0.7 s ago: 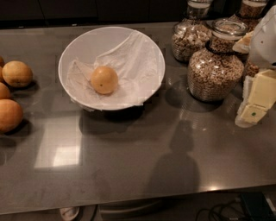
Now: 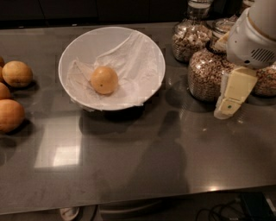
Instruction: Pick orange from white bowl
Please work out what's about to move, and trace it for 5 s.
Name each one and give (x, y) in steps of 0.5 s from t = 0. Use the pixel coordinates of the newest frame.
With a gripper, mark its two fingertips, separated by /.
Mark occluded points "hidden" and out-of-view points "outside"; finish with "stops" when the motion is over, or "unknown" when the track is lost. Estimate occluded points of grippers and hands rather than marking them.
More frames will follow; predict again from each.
robot gripper with cream fingers: (220, 116)/(216, 45) (190, 103)/(187, 36) (174, 98)/(172, 32) (161, 92)/(159, 26) (137, 79)/(136, 12) (135, 80)/(136, 14) (128, 84)/(131, 23) (120, 89)/(123, 33) (116, 91)/(119, 36) (113, 92)/(115, 39) (109, 93)/(111, 45)

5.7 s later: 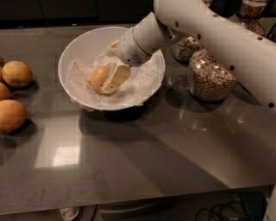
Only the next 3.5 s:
orange: (103, 79) (103, 79) (104, 79) (104, 78) (103, 78) (104, 76) (111, 71) (120, 63)
robot gripper with cream fingers: (105, 92)/(107, 52) (104, 94)/(105, 57) (102, 95)/(100, 61) (100, 94)/(98, 64) (99, 94)/(97, 66) (100, 92)/(98, 64) (106, 87)/(104, 58) (116, 80)/(114, 50)

